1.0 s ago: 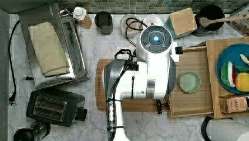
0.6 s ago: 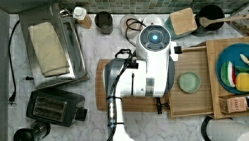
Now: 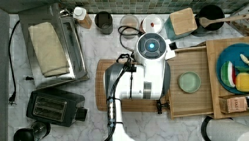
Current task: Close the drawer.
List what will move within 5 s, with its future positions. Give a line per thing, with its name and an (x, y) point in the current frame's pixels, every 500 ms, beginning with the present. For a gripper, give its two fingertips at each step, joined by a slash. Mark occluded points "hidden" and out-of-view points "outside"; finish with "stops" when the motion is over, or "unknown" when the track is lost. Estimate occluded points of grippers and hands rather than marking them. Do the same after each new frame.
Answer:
wooden drawer with black handle: (188, 82) (188, 82) (188, 82) (188, 82) (188, 82) (195, 81) (202, 80) (212, 79) (223, 78) (228, 77) (228, 77)
small green bowl: (189, 82) (189, 82) (189, 82) (189, 82) (189, 82) (197, 81) (204, 80) hidden hidden hidden hidden
gripper: (147, 65)/(144, 63) (142, 68)/(139, 68) (142, 77)/(138, 77) (147, 79)/(144, 80) (151, 82)/(148, 82) (157, 83)/(154, 84) (164, 82)/(161, 83) (185, 80)/(183, 81) (195, 79)/(192, 79) stops

